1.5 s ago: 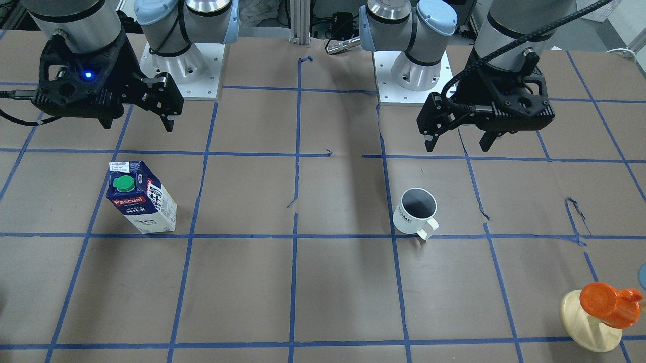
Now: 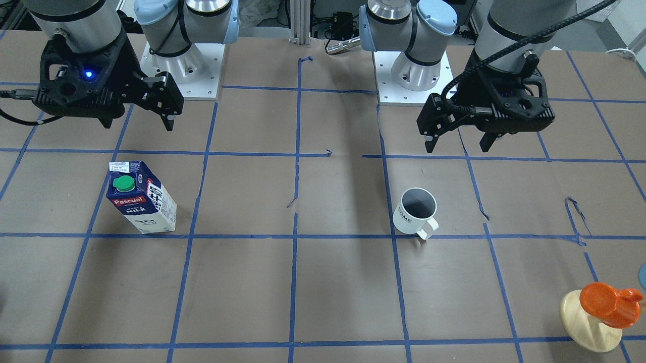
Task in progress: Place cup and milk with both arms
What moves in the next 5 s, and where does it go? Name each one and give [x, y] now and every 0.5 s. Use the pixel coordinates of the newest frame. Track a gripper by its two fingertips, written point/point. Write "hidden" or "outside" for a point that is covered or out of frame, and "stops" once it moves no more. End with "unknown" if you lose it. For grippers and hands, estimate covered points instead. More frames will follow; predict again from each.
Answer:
white mug: [416, 213] [416, 213] [416, 213] [416, 213] [416, 213] [416, 213] [416, 213] [381, 219] [341, 227] [315, 229] [304, 229]
robot's left gripper: [480, 150]/[431, 151] [479, 150]/[430, 150] [480, 153]/[431, 152] [466, 183]/[425, 181] [453, 203]/[415, 201] [445, 211]/[411, 210] [433, 215]/[423, 215] [417, 224]/[416, 224] [360, 226]/[359, 226] [318, 226]/[317, 226] [317, 228]/[313, 228]

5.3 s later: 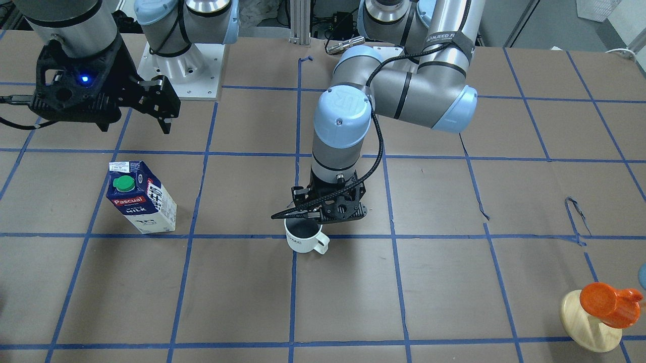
blue and white milk carton: [142, 198] [142, 198] [142, 198] [145, 203] [148, 207] [166, 212] [226, 216] [256, 214] stops
robot's left gripper: [334, 218]/[310, 221] [409, 189]/[364, 187] [470, 163]/[422, 159] [470, 162]/[422, 157] [474, 151]/[425, 147] [480, 149]/[431, 146] stops
robot's right gripper: [165, 130]/[109, 128] [140, 167]/[87, 167] [149, 188]/[105, 189] [154, 186]/[119, 187] [144, 191]/[123, 191] [165, 199]/[143, 200] [233, 202]/[212, 202] [265, 203]/[245, 201] [274, 203]/[240, 201] [262, 174]/[213, 170] [220, 141]/[166, 137]

